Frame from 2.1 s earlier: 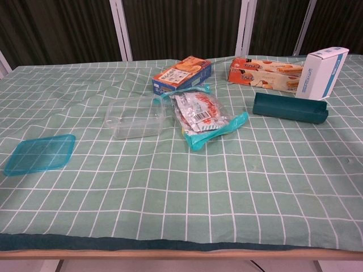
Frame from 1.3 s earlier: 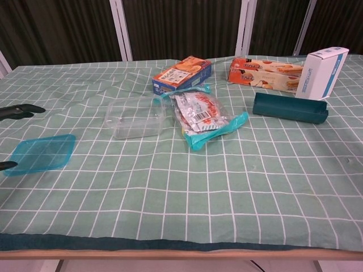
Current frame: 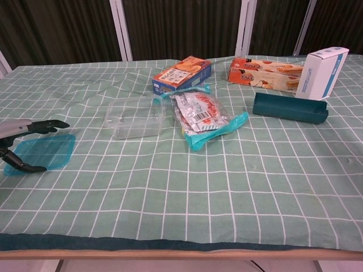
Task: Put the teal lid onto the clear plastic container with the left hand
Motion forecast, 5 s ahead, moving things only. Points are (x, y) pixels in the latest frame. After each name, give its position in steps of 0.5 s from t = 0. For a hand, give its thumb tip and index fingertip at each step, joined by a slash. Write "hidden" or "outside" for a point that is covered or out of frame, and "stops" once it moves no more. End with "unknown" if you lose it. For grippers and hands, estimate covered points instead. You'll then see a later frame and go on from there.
teal lid: (41, 154) (41, 154) (39, 153) (36, 156) (33, 129) (62, 108) (103, 107) (117, 108) (124, 105) (131, 105) (133, 106)
left robot hand: (47, 169)/(70, 126) (45, 170)/(67, 128) (45, 170)/(66, 128) (39, 173)/(63, 130) (34, 149)/(60, 101) (68, 127)/(86, 81) (114, 123)/(125, 83) (128, 124)/(139, 85) (135, 121)/(145, 83) (143, 121)/(152, 83) (144, 121)/(153, 83)

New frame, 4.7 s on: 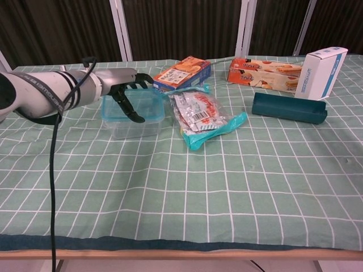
teal lid: (133, 105) (132, 106) (131, 110) (129, 111) (128, 112) stops
clear plastic container: (134, 117) (134, 117) (133, 118) (131, 119) (129, 119) stops
left robot hand: (145, 121)/(153, 83) (144, 122)/(153, 84) (143, 125)/(152, 87) (140, 125)/(149, 89) (139, 126)/(147, 90) (138, 127)/(146, 92) (136, 130)/(146, 94) (136, 130)/(148, 94) (138, 127)/(153, 89) (105, 139)/(128, 91) (101, 144)/(124, 98)

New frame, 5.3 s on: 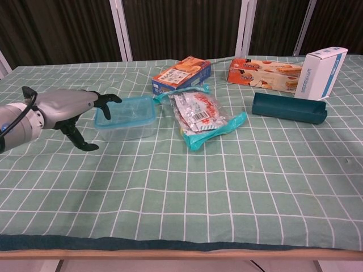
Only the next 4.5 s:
left robot hand: (99, 147)/(121, 101) (101, 151)/(124, 104) (105, 142)/(128, 95) (109, 128)/(128, 87) (112, 114)/(125, 83) (109, 118)/(124, 87) (108, 120)/(123, 90) (108, 119)/(123, 91) stops

